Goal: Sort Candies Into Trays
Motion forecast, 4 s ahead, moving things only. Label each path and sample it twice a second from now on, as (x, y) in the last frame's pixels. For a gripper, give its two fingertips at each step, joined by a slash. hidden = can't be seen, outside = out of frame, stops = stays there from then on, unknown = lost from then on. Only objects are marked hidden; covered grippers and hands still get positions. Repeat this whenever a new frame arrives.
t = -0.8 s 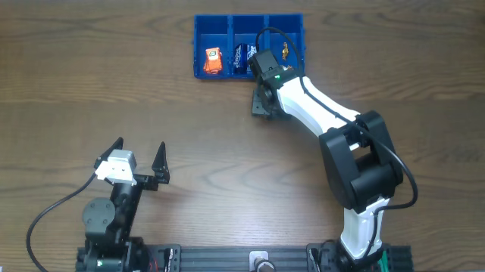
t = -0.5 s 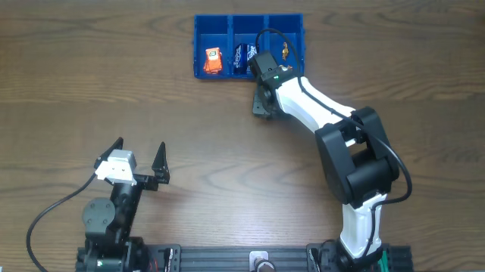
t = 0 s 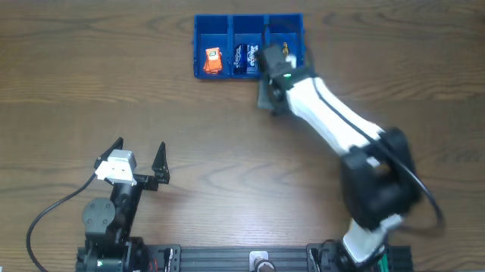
robot's right gripper: (273, 96)/(277, 96) outside (286, 12)/(299, 13) outside (373, 105)/(423, 115) (354, 128)/(397, 135) (346, 133)/(387, 138) stops

